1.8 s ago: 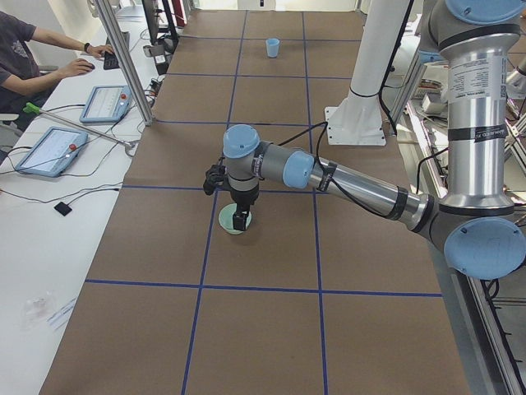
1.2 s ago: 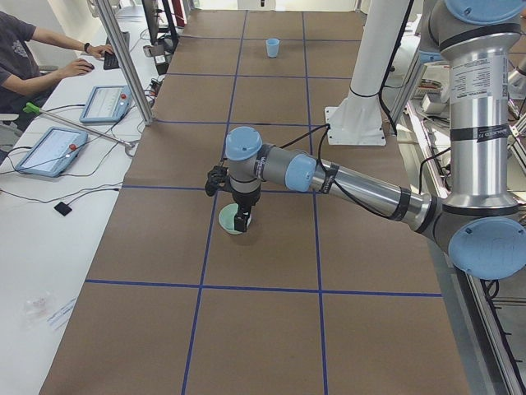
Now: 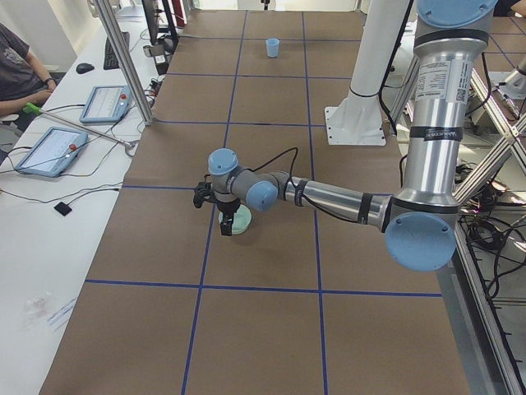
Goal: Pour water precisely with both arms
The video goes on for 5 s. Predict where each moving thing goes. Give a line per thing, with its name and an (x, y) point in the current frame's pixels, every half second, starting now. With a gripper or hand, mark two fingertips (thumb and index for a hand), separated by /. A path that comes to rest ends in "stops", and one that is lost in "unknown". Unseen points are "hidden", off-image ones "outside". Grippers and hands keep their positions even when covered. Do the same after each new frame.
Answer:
light green bowl: (235, 219) (235, 219) (236, 218) (236, 217) (237, 197) (238, 151) (246, 134) (255, 126) (265, 118) stops
hand on the left: (48, 90)/(53, 93) (48, 90)/(53, 93) (61, 80)/(68, 83) (77, 70)/(85, 73) (85, 64)/(93, 66) (83, 64)/(91, 65) (73, 71)/(81, 72) (62, 79)/(69, 80) (51, 87)/(57, 89) stops
robot's left gripper: (229, 235)/(234, 214) (225, 242)/(229, 221) (225, 242)/(230, 222) (231, 238)/(233, 226) (237, 214)/(237, 213) (236, 161)/(236, 160) (260, 129)/(260, 128) (268, 123)/(268, 123) (268, 123)/(268, 123) (268, 125)/(268, 124) (268, 125)/(267, 113)

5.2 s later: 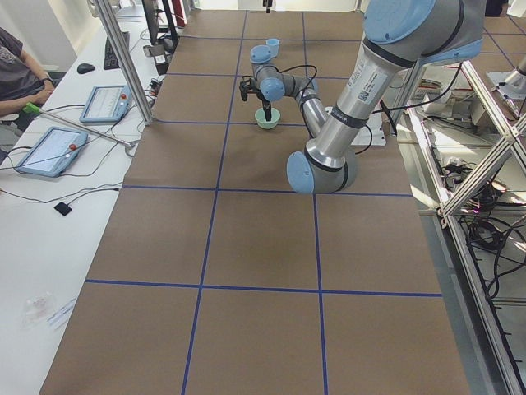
robot's left gripper: (268, 122)/(267, 107) (268, 130)/(265, 114) (266, 132)/(263, 116) (265, 132)/(262, 116) (263, 132)/(260, 116) (261, 133)/(258, 117) stops
robot's right gripper: (268, 13)/(264, 6) (274, 17)/(271, 12) (279, 20)/(273, 15) (283, 27)/(275, 23) (281, 33)/(272, 29) (279, 41)/(270, 36) (278, 42)/(270, 37) (281, 43)/(272, 38) (280, 46)/(271, 41) stops

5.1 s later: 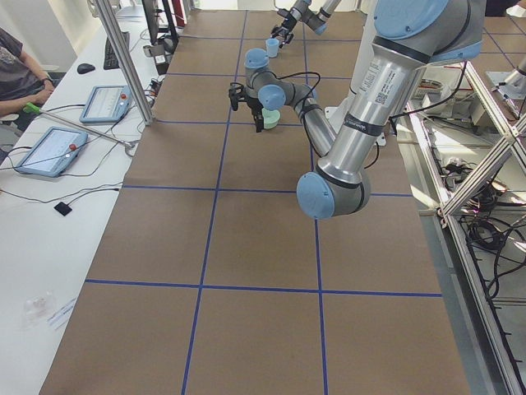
light blue cup: (272, 48) (272, 48) (272, 48) (272, 48) (272, 48) (269, 48) (263, 52) (258, 57) (260, 76) (266, 82) (273, 89)
robot's left gripper: (258, 132)/(255, 116) (258, 132)/(254, 116) (258, 132)/(254, 116) (257, 132)/(253, 116) (257, 132)/(253, 116) (257, 132)/(253, 116) (255, 132)/(251, 115) (243, 138)/(241, 122) (229, 155)/(229, 139) (220, 166)/(222, 150) (220, 170)/(222, 154)
robot's right gripper: (279, 48)/(270, 42) (278, 48)/(269, 43) (277, 49)/(268, 44) (276, 50)/(267, 45) (275, 50)/(267, 46) (273, 50)/(265, 46) (267, 53)/(259, 49) (257, 60)/(250, 55) (262, 80)/(255, 73) (275, 92)/(267, 84) (279, 98)/(270, 89)

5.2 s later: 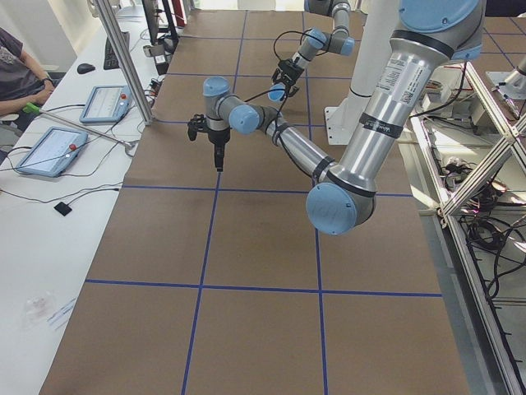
light blue cup: (276, 92) (275, 93) (274, 95) (273, 95) (273, 95) (273, 95) (273, 94) (271, 94) (270, 95) (271, 84) (272, 73)
robot's right gripper: (280, 100)/(271, 91) (279, 100)/(270, 91) (277, 101)/(268, 92) (277, 99)/(267, 90) (277, 99)/(267, 90) (277, 99)/(267, 90) (277, 96)/(267, 88) (277, 96)/(266, 88) (274, 100)/(264, 91) (274, 97)/(265, 88) (276, 84)/(268, 76)

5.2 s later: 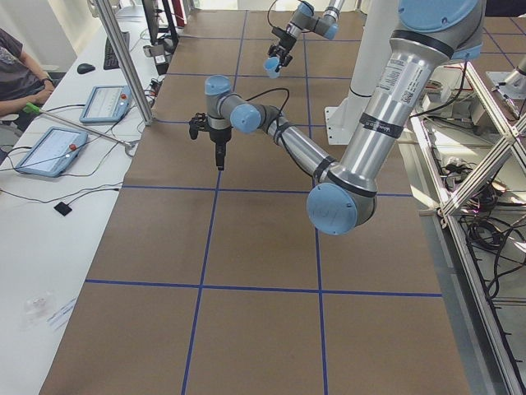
light blue cup: (272, 67) (272, 57) (271, 46) (271, 41) (272, 41) (272, 42) (272, 44) stops
robot's right gripper: (275, 73)/(267, 67) (269, 52)/(262, 48) (273, 42)/(266, 40) (275, 42)/(268, 39) (274, 44)/(267, 40) (274, 44)/(267, 40) (274, 46)/(266, 43) stops

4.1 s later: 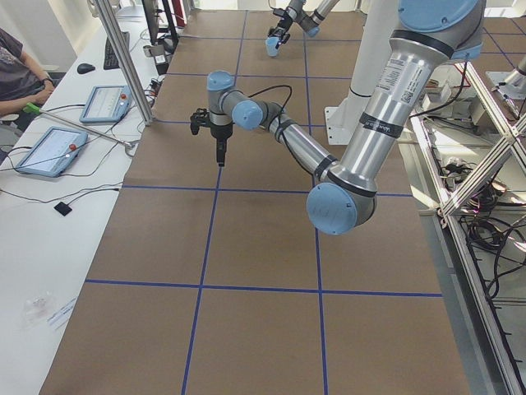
robot's left gripper: (222, 166)/(224, 150) (222, 166)/(224, 150) (222, 166)/(224, 149) (222, 164)/(224, 148) (222, 164)/(224, 147) (221, 164)/(223, 148) (216, 168)/(220, 152) (209, 183)/(217, 166) (205, 205)/(215, 186) (215, 220)/(221, 197) (216, 232)/(225, 208)
robot's right gripper: (275, 48)/(267, 45) (276, 48)/(267, 44) (279, 47)/(268, 43) (284, 43)/(274, 39) (286, 38)/(276, 34) (281, 34)/(272, 31) (268, 31)/(261, 28) (250, 20)/(246, 18) (245, 18)/(243, 15) (247, 17)/(246, 12) (253, 14)/(252, 7)

